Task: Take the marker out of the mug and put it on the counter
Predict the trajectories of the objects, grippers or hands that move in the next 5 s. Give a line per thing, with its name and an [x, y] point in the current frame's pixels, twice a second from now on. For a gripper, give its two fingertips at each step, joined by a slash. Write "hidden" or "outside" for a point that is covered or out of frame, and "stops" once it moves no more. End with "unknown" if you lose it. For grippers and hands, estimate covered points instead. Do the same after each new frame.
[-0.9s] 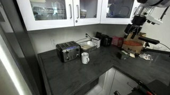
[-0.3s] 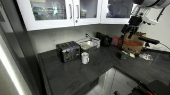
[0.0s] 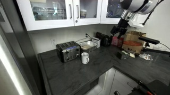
marker with orange-red cap: [85, 58] [85, 58] [85, 58] [85, 58] [85, 58] [85, 58] [85, 58] [85, 58] [85, 57] [85, 53] [90, 49]
gripper: [118, 38]/[111, 38] [100, 44]/[94, 45] [95, 49]/[90, 50] [95, 48]/[90, 50] [91, 50]/[87, 52] [87, 51]/[84, 52] [86, 52]/[83, 53] [85, 55]/[83, 55] [85, 55]/[84, 55] [85, 50]/[83, 51] [89, 44]/[88, 44]

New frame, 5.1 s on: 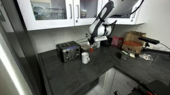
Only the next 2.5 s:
marker with orange-red cap: [91, 48] [97, 58] [97, 63] [96, 64] stops
gripper: [92, 44]/[90, 44] [98, 54]/[96, 54] [98, 59]/[96, 59] [97, 60]/[94, 61] [97, 52]/[91, 53] [96, 49]/[90, 50]

